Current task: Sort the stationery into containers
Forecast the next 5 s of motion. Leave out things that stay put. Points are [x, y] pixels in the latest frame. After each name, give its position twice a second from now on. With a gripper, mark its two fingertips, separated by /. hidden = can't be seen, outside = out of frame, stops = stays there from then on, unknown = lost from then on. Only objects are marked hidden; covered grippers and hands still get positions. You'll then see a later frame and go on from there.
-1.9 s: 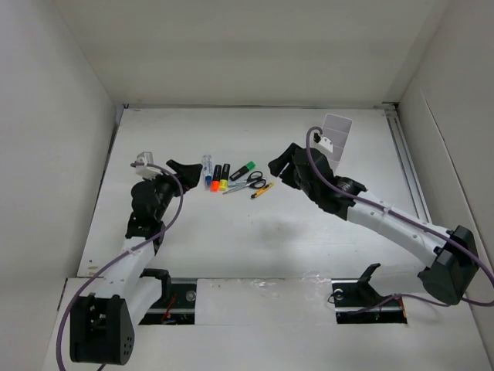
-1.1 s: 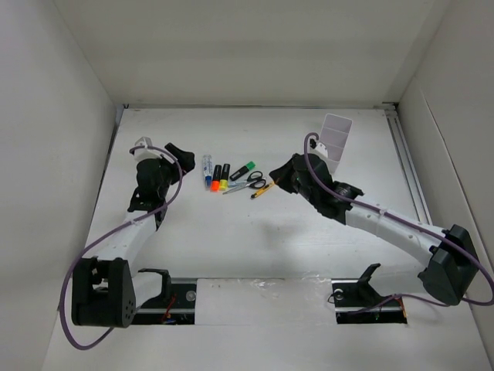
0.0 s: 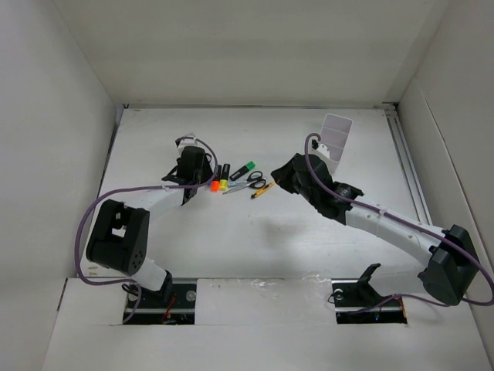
clear bottle with blue cap: hidden hidden hidden hidden hidden [209, 158] [240, 170] [272, 183] [267, 185] [263, 184] hidden
robot's left gripper: [199, 174]/[209, 171] [204, 180]/[211, 178] [204, 178]/[212, 176] [206, 180]/[211, 178] [205, 181]/[210, 180] [203, 167]/[208, 165] [251, 179]/[255, 180] [259, 186]/[262, 188] [250, 191]/[254, 192] [247, 193]/[252, 193] [244, 209]/[249, 209]
robot's right gripper: [273, 172]/[274, 172] [273, 172]/[274, 172] [273, 172]/[274, 173] [272, 173]/[273, 173] [272, 173]/[273, 173] [266, 175]/[272, 179] [268, 159]/[280, 168] [279, 169]/[291, 176] [271, 182]/[286, 188] [260, 206]/[273, 206] [250, 217]/[266, 213]

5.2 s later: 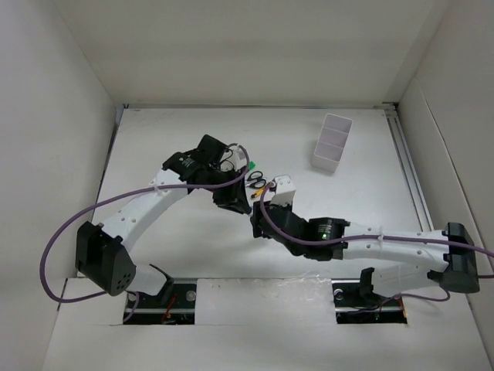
robot's left gripper: [245, 212]/[250, 212] [247, 215]/[251, 215] [247, 220]/[251, 220] [250, 222]/[254, 223] [250, 220]/[254, 221] [249, 217]/[253, 218] [250, 216]/[254, 217] [245, 192]/[266, 193] [221, 183]/[245, 181] [223, 185]/[242, 183] [222, 181]/[240, 181]
robot's right gripper: [251, 217]/[268, 213] [245, 224]/[261, 218] [246, 225]/[264, 218] [248, 223]/[265, 217] [252, 219]/[263, 215] [252, 215]/[263, 211] [252, 216]/[263, 212] [258, 212]/[268, 209] [291, 163]/[300, 166] [351, 102]/[356, 109] [347, 100]/[352, 106]

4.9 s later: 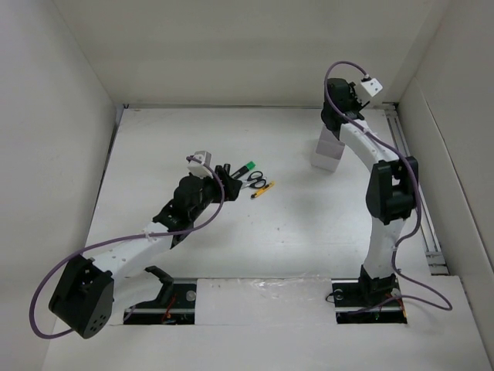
orange-capped highlighter: [217, 178] [217, 178] [217, 178] hidden [217, 178] [217, 178] [217, 178] [218, 177] hidden [246, 175] [263, 178]
robot's left gripper: [223, 181]/[240, 181] [226, 182]/[234, 182] [229, 185]/[232, 185] [220, 185]/[231, 184] [212, 174]/[223, 171] [211, 175]/[221, 173] [210, 180]/[218, 178] [211, 179]/[217, 177] [214, 158]/[221, 157] [247, 178]/[253, 178] [260, 180]/[264, 182]
robot's right gripper: [348, 100]/[354, 107] [340, 113]/[346, 119] [334, 100]/[345, 112] [300, 138]/[300, 138] [294, 156]/[294, 156] [289, 154]/[295, 159] [288, 154]/[294, 159] [288, 154]/[294, 159] [286, 155]/[292, 160] [275, 156]/[285, 164] [268, 166]/[276, 171]

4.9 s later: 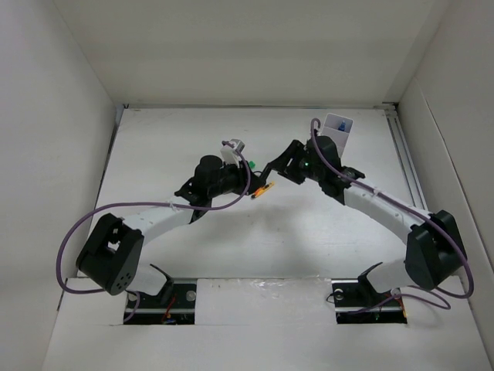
orange-capped highlighter: [263, 178] [264, 177] [297, 155] [338, 133] hidden hidden hidden hidden hidden hidden hidden
robot's left gripper: [259, 180]/[264, 182] [260, 181]/[265, 183] [249, 168]/[266, 173] [224, 170]/[245, 170] [223, 170]/[244, 171] [221, 176]/[242, 176] [214, 176]/[228, 175] [213, 180]/[228, 179] [217, 180]/[227, 179] [218, 181]/[226, 180] [217, 180]/[223, 179]
robot's right gripper: [268, 165]/[277, 171] [267, 170]/[268, 171] [296, 149]/[297, 151] [361, 123]/[362, 125] [355, 125]/[356, 127] [351, 132]/[354, 136] [343, 124]/[345, 127] [321, 145]/[323, 147] [312, 148]/[315, 151] [310, 147]/[314, 151] [296, 148]/[303, 154]

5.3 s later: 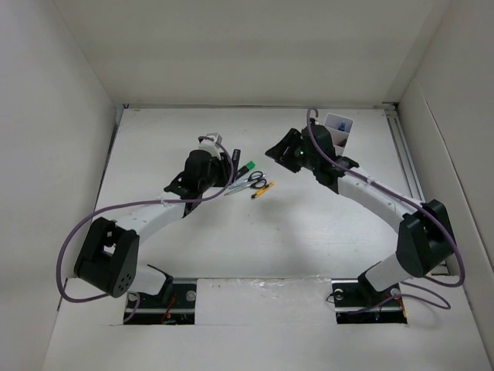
yellow-capped highlighter: [235, 165] [248, 170] [252, 170] [285, 151] [325, 138] [338, 138] hidden hidden hidden hidden hidden
robot's left gripper: [230, 172]/[236, 172] [245, 179]/[250, 180] [245, 178]/[252, 180] [238, 174]/[255, 179] [231, 180]/[249, 181] [225, 179]/[244, 179] [221, 178]/[240, 178] [220, 177]/[238, 176] [225, 168]/[239, 169] [226, 172]/[240, 173] [232, 175]/[240, 176]
robot's right gripper: [267, 152]/[275, 158] [250, 154]/[258, 160] [252, 157]/[254, 158] [270, 147]/[272, 148] [353, 122]/[354, 124] [358, 125]/[359, 127] [360, 128]/[361, 130] [350, 117]/[353, 123] [313, 146]/[313, 146] [303, 147]/[306, 150] [301, 149]/[303, 152]

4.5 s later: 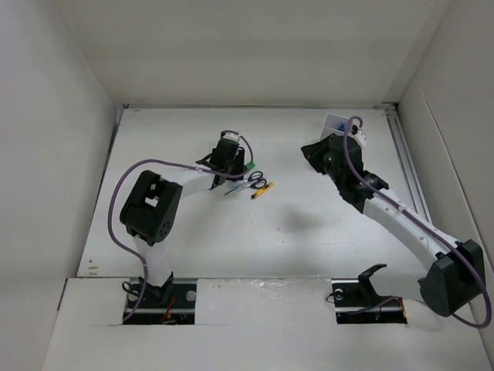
green-capped highlighter: [242, 171] [246, 169] [247, 168] hidden hidden hidden [254, 163] [258, 166] [267, 164] [281, 155] hidden
robot's left gripper: [226, 172]/[240, 173] [232, 175]/[240, 176] [227, 172]/[245, 175] [233, 161]/[251, 167] [239, 167]/[248, 171] [238, 173]/[244, 175] [242, 162]/[248, 163] [256, 170]/[261, 172] [256, 170]/[267, 174] [249, 169]/[270, 176] [233, 170]/[258, 173]
robot's right gripper: [303, 147]/[306, 150] [301, 149]/[303, 152] [290, 156]/[295, 160] [284, 156]/[289, 161] [284, 155]/[289, 160] [282, 155]/[289, 161] [270, 161]/[277, 167] [262, 154]/[268, 160] [264, 159]/[266, 161] [326, 126]/[328, 129] [357, 121]/[359, 124]

